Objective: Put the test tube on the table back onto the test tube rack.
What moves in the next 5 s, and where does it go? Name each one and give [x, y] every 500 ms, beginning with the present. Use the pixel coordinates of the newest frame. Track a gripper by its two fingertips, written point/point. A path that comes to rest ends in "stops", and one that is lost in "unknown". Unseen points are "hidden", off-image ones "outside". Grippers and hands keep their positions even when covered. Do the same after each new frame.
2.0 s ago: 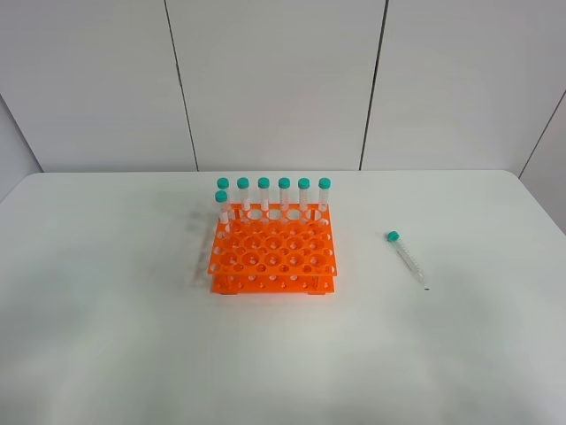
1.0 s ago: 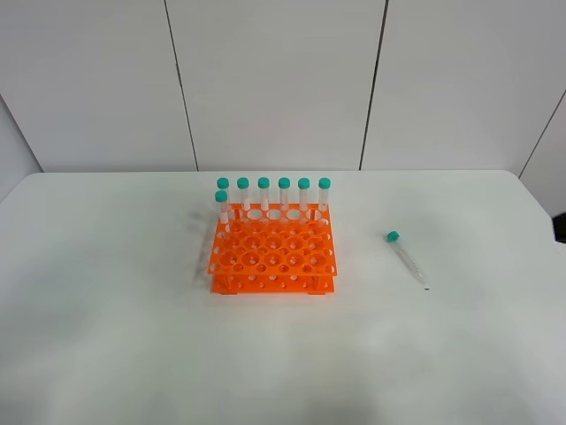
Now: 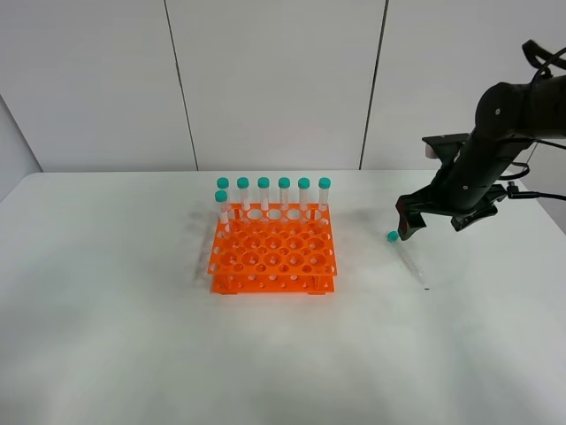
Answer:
clear test tube with green cap: [407, 257] [407, 257] [408, 256] [398, 246] [363, 217] [328, 189] [301, 171] [291, 178] [282, 183] stops
left gripper: outside outside outside outside outside outside outside outside [41, 97]/[2, 136] [175, 100]/[146, 134] [260, 127]/[227, 158]
right gripper: [404, 239]/[457, 230] [395, 266]/[445, 256] [400, 277]/[437, 269] [401, 266]/[413, 265] [369, 239]/[380, 242] [336, 213]/[346, 220] [310, 196]/[320, 206] [299, 202]/[309, 212] [289, 205]/[299, 215] [287, 202]/[296, 212] [287, 202]/[296, 212]

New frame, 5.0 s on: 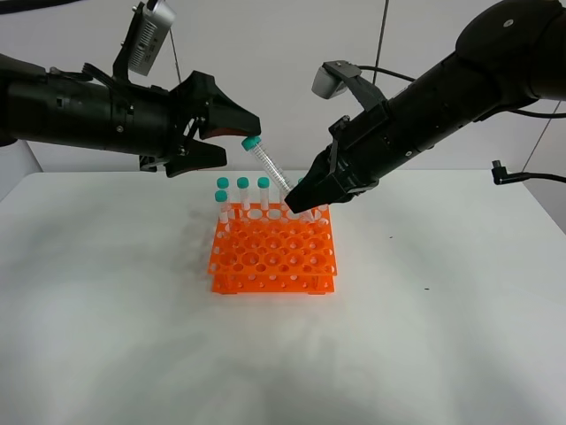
left gripper: [259, 127]/[225, 158] [271, 121]/[239, 157] [277, 114]/[247, 152] [276, 113]/[251, 147] [278, 121]/[255, 151] [279, 125]/[257, 153] [277, 124]/[257, 151] [273, 128]/[260, 146] stops
right gripper: [287, 202]/[296, 212] [287, 201]/[296, 210] [287, 199]/[296, 209] [286, 197]/[296, 207] [286, 196]/[295, 206] [286, 195]/[295, 206] [286, 194]/[295, 205] [286, 194]/[295, 205] [286, 195]/[295, 206] [286, 197]/[295, 207] [283, 196]/[302, 202]

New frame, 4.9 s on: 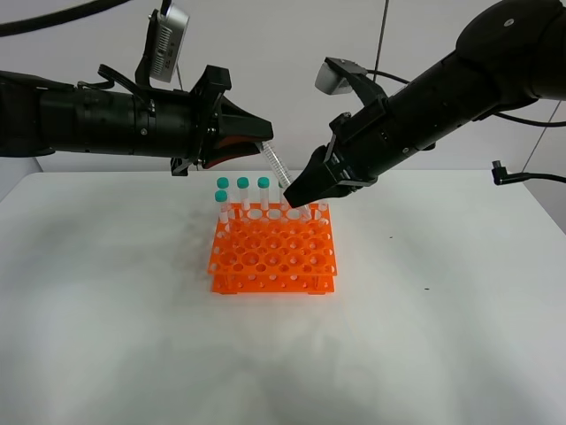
clear test tube with green cap: [282, 176] [284, 176] [284, 176] [284, 176] [284, 176] [284, 176] [284, 176] [283, 176] [277, 161] [243, 104] [171, 104]
left gripper: [272, 132]/[262, 146] [273, 132]/[263, 146] [273, 132]/[263, 146] [273, 132]/[263, 146] [273, 132]/[263, 146] [273, 132]/[263, 146] [273, 132]/[263, 146] [273, 132]/[262, 146] [266, 115]/[254, 130] [230, 52]/[216, 70] [164, 54]/[172, 64]
right gripper: [286, 197]/[295, 207] [273, 195]/[324, 184] [345, 167]/[401, 144] [411, 162]/[474, 150] [469, 174]/[541, 167] [516, 298]/[564, 294] outside outside outside outside outside

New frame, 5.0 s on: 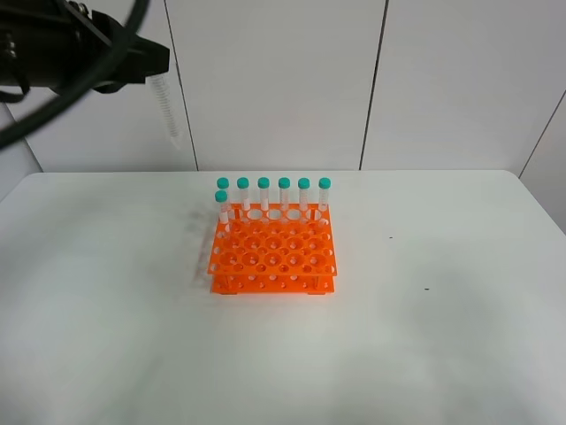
clear test tube with green cap: [165, 104] [200, 173] [244, 197] [262, 190] [243, 180] [247, 191] [246, 199] [242, 193] [241, 197] [241, 201] [241, 202]
left gripper: [159, 55]/[168, 64] [203, 132]/[201, 159] [255, 170]/[261, 196] [276, 163]/[287, 187] [252, 156]/[264, 176] [257, 165]/[270, 184] [257, 172]/[270, 192] [251, 166]/[265, 186] [249, 171]/[263, 189] [247, 175]/[261, 193] [248, 176]/[262, 193]

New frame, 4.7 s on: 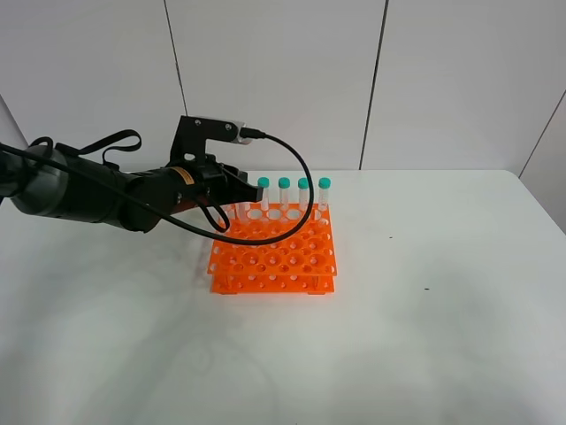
clear test tube with green cap: [241, 203] [241, 201] [242, 200] [242, 201] [242, 202] [244, 207] [245, 215] [245, 217] stops
left gripper: [247, 176]/[261, 194] [248, 175]/[262, 193] [250, 175]/[264, 192] [250, 175]/[264, 192] [249, 176]/[263, 194] [251, 182]/[265, 199] [252, 191]/[266, 208] [252, 193]/[266, 210] [252, 198]/[266, 214] stops

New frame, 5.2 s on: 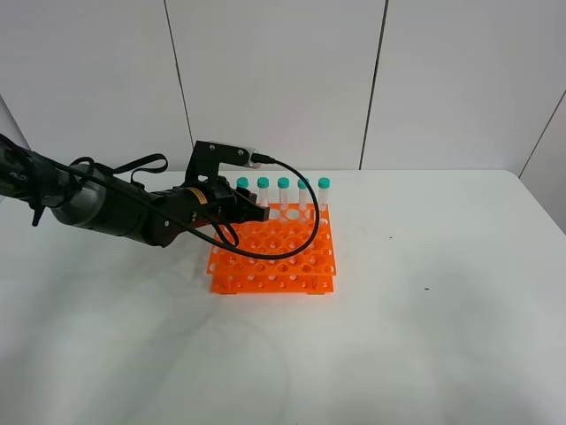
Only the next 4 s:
left gripper: [256, 197]/[268, 214] [254, 181]/[265, 196] [247, 144]/[251, 159] [212, 137]/[215, 159] [102, 191]/[136, 203] [12, 249]/[60, 248] [0, 273]/[30, 272] outside outside

